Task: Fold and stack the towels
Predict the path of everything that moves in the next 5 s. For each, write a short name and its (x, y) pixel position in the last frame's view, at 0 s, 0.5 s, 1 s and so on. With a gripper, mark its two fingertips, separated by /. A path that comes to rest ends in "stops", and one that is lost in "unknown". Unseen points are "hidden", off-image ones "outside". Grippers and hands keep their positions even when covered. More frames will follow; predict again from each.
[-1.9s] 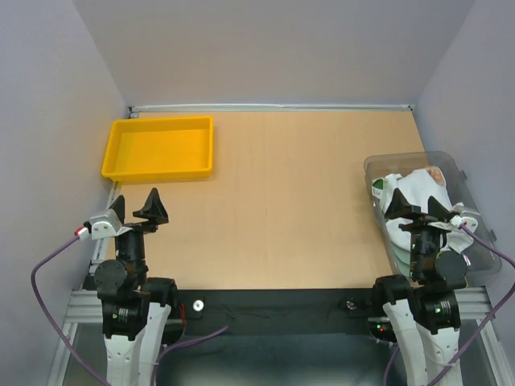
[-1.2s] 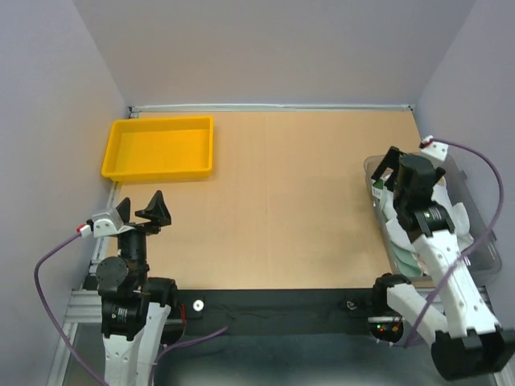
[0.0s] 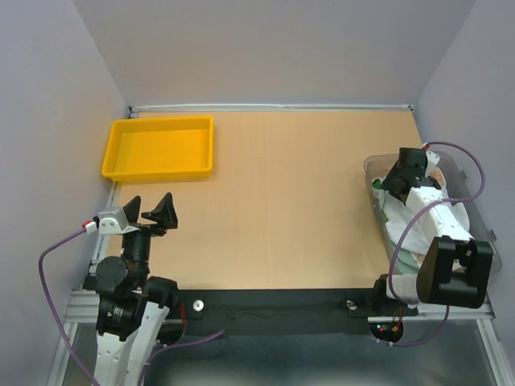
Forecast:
white towel: (422, 214) (420, 199) (405, 156) (330, 123) (244, 198) (220, 228) (220, 228) (220, 228) (243, 223) (262, 219) (263, 219)
robot's left gripper: (140, 195)/(169, 191) (140, 195)/(169, 191) (140, 195)/(169, 191) (141, 195)/(169, 192) (144, 194)/(173, 193) (181, 187)/(204, 184) (192, 205)/(211, 196) (192, 202)/(211, 192) (188, 187)/(208, 179) (201, 194)/(221, 187) (223, 188)/(240, 183)
robot's right gripper: (391, 188)/(407, 198) (400, 193)/(400, 193) (439, 57)/(439, 57) (336, 14)/(336, 14) (248, 239)/(255, 230) (256, 218)/(271, 207) (242, 206)/(255, 195) (239, 211)/(240, 210) (277, 197)/(277, 197) (312, 215)/(323, 215) (279, 179)/(294, 175)

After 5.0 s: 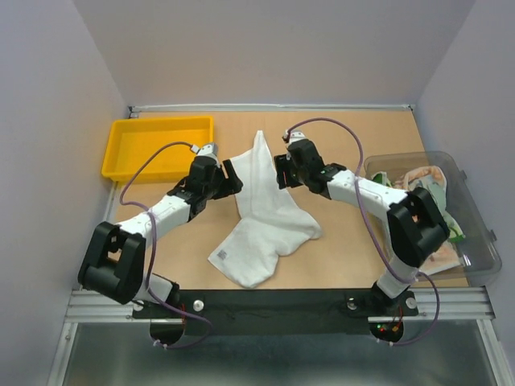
white towel: (263, 219) (263, 219) (270, 214) (286, 212) stops
robot's left gripper: (224, 188)/(241, 183) (226, 189)/(244, 186) (222, 185)/(240, 181) (229, 186)/(246, 182) (251, 187)/(263, 186) (257, 172)/(257, 172) (254, 210)/(275, 215) (239, 174)/(258, 173) (255, 176)/(265, 176) (277, 154)/(277, 154) (260, 173)/(280, 178)
robot's right gripper: (278, 179)/(293, 175) (278, 184)/(285, 182) (300, 170)/(300, 170) (336, 210)/(336, 210) (336, 206)/(336, 206) (334, 203)/(334, 203) (331, 203)/(333, 203) (321, 177)/(330, 177) (310, 174)/(318, 173) (328, 185)/(334, 187) (328, 171)/(337, 173)

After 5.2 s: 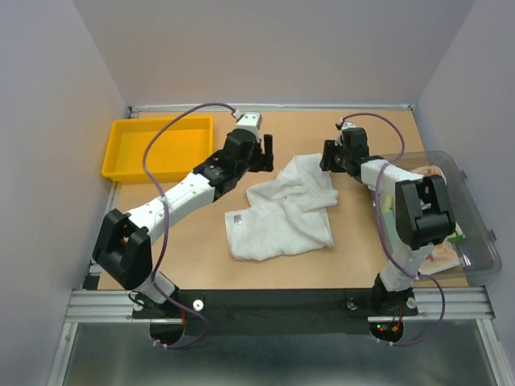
white towel: (285, 212) (285, 212) (285, 213) (288, 218) (293, 229) (293, 229) (293, 229) (291, 227) (289, 218) stops
robot's left gripper: (251, 156)/(273, 158) (247, 168)/(268, 172) (266, 170)/(286, 175) (274, 204)/(292, 209) (272, 178)/(291, 181) (278, 188)/(295, 192) (282, 192)/(291, 194) (266, 176)/(267, 176) (229, 153)/(244, 153) (229, 155)/(251, 154) (234, 167)/(255, 167)
robot's right gripper: (321, 164)/(333, 165) (313, 158)/(325, 156) (320, 160)/(320, 160) (320, 162)/(320, 162) (320, 164)/(320, 164) (319, 167)/(319, 167) (319, 167)/(319, 167) (323, 169)/(323, 169) (334, 162)/(334, 162) (333, 156)/(343, 156) (331, 159)/(341, 159)

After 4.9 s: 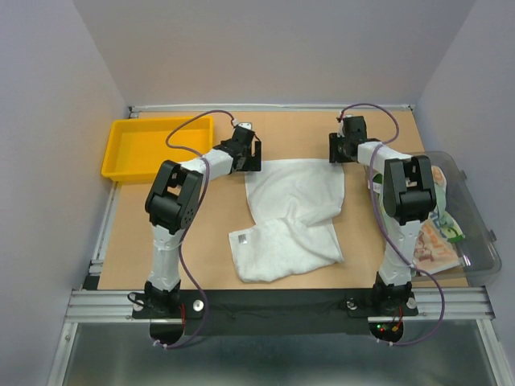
white towel: (291, 217) (291, 217) (291, 218) (289, 197) (282, 119) (292, 87) (300, 129) (289, 174) (282, 162) (280, 165) (281, 173)
robot's left gripper: (233, 167)/(255, 167) (236, 167)/(254, 167) (248, 168)/(253, 168) (249, 165)/(249, 165) (239, 63)/(239, 63) (220, 49)/(220, 49) (199, 62)/(199, 62) (227, 57)/(227, 57) (229, 84)/(229, 84) (231, 109)/(231, 109) (229, 121)/(229, 121)
robot's right gripper: (331, 159)/(341, 159) (332, 160)/(341, 160) (334, 161)/(334, 161) (335, 161)/(335, 161) (350, 70)/(350, 70) (387, 31)/(387, 31) (427, 38)/(427, 38) (359, 46)/(359, 46) (329, 80)/(329, 80) (327, 104)/(327, 104) (334, 118)/(334, 118)

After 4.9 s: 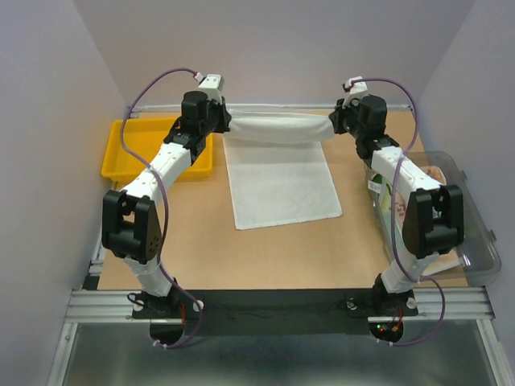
white towel: (281, 170) (282, 182) stops
robot's left gripper: (229, 116)/(229, 116) (231, 159)/(231, 159) (233, 185)/(233, 185) (238, 198)/(238, 198) (236, 199)/(236, 199) (232, 180)/(232, 180) (232, 170)/(232, 170) (233, 182)/(233, 182) (230, 205)/(236, 203) (217, 196)/(239, 192) (198, 177)/(224, 176)
robot's right gripper: (333, 114)/(333, 114) (334, 141)/(334, 141) (331, 171)/(331, 171) (331, 181)/(331, 181) (330, 185)/(330, 185) (332, 166)/(332, 166) (336, 155)/(336, 155) (336, 162)/(336, 162) (333, 186)/(336, 186) (327, 182)/(340, 183) (297, 196)/(314, 191)

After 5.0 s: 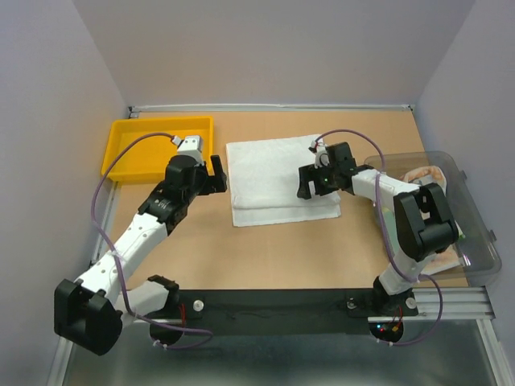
white towel: (282, 181) (282, 181) (282, 181) (282, 181) (282, 181) (282, 181) (282, 182) (277, 185) (277, 186) (277, 188) (277, 200)
robot's left gripper: (199, 177)/(225, 176) (191, 180)/(218, 179) (190, 181)/(217, 180) (196, 184)/(222, 182) (222, 222)/(242, 220) (234, 220)/(237, 219) (235, 220)/(235, 220) (226, 223)/(227, 223) (219, 204)/(240, 200) (229, 225)/(235, 224) (225, 230)/(241, 225)
robot's right gripper: (297, 195)/(314, 190) (296, 207)/(309, 202) (296, 229)/(307, 225) (285, 199)/(300, 194) (327, 198)/(344, 200) (336, 203)/(350, 207) (339, 209)/(345, 211) (338, 214)/(345, 217) (318, 186)/(326, 189) (318, 216)/(325, 220) (327, 207)/(337, 213)

